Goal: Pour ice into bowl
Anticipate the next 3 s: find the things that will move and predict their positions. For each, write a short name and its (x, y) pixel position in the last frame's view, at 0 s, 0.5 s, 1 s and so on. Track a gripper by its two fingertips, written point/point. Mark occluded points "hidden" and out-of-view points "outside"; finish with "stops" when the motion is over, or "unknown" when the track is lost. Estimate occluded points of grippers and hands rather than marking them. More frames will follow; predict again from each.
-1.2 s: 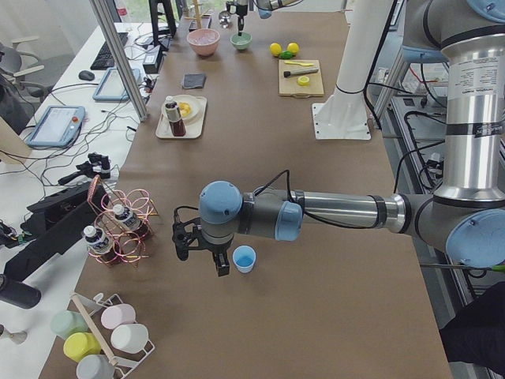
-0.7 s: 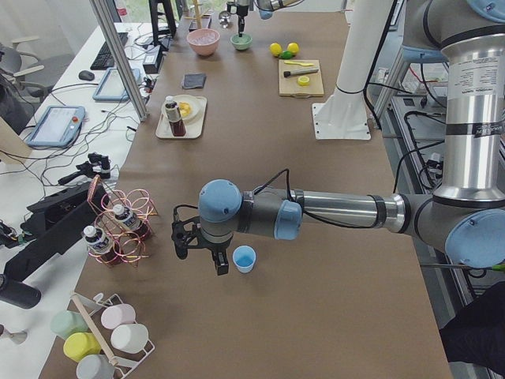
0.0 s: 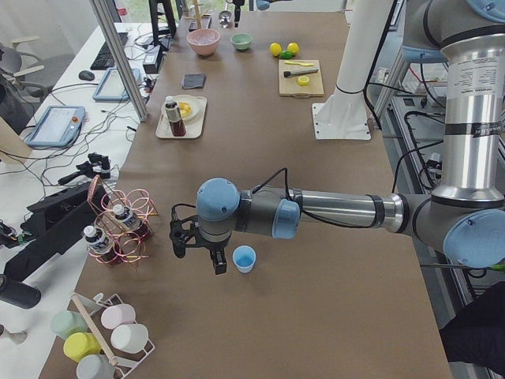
robot's left gripper: (217, 267)/(211, 237) (217, 267)/(211, 238) (218, 265)/(212, 236) (218, 267)/(213, 237) (217, 276)/(215, 247) (217, 283)/(216, 253) (216, 281)/(215, 251)
robot's right gripper: (237, 28)/(236, 23) (235, 11)/(236, 5) (236, 3)/outside outside (234, 11)/(235, 4) (232, 18)/(233, 11) (232, 18)/(232, 11)

